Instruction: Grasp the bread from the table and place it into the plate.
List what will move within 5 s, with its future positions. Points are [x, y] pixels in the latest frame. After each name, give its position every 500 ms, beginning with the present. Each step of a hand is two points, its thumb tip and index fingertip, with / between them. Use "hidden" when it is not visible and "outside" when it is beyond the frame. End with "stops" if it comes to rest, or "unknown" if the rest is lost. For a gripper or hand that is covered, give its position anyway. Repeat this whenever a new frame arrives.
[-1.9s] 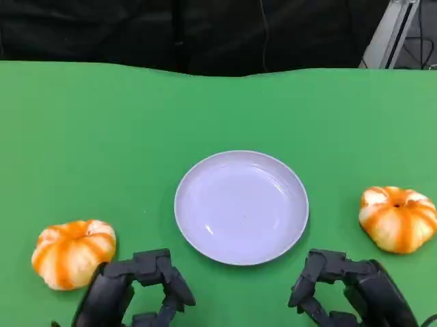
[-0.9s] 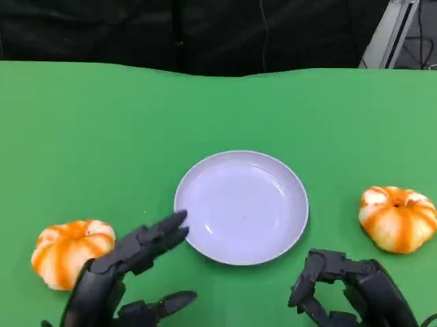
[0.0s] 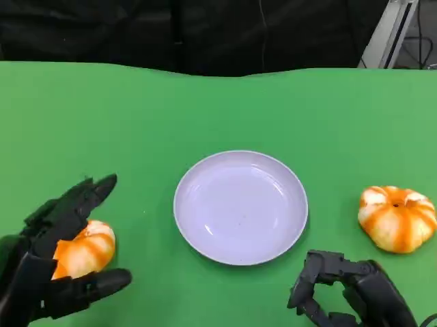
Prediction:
orange and white striped bread: [74, 254] [74, 254] [74, 254] [74, 254] [73, 255] [69, 254] [71, 250] [82, 228] [105, 206] [144, 189] [188, 176]
left robot hand: [131, 276]/[116, 176] [107, 283]/[103, 201] [100, 285]/[98, 211] [91, 286]/[101, 223] [85, 290]/[102, 233] [87, 286]/[94, 243] [92, 283]/[96, 246] [104, 266]/[105, 236] [125, 249]/[126, 225] [161, 235]/[164, 212] [202, 222]/[207, 199]

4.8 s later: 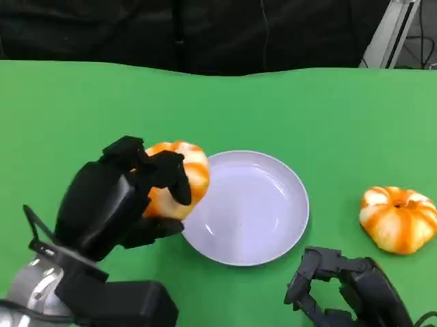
orange and white striped bread: [167, 181] [211, 171] [218, 178] [225, 186] [232, 193] [237, 199] [240, 220] [240, 236] stops
left robot hand: [184, 226]/[188, 204] [223, 217]/[229, 193] [229, 221]/[236, 198] [235, 226]/[242, 202] [241, 231]/[248, 207] [243, 236]/[255, 211] [247, 234]/[269, 191] [257, 212]/[279, 152] [247, 185]/[267, 121] [204, 183]/[226, 114] [147, 196]/[173, 121]

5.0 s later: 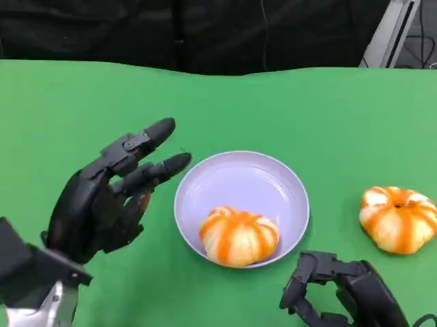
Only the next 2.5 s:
left robot hand: [147, 196]/[173, 121] [147, 241]/[168, 164] [147, 286]/[163, 207] [152, 292]/[172, 240] [158, 298]/[181, 273] [164, 305]/[190, 306]
right robot hand: [294, 301]/[281, 307] [296, 300]/[284, 306] [299, 300]/[287, 305] [303, 297]/[291, 303] [308, 295]/[296, 300] [312, 293]/[300, 298]

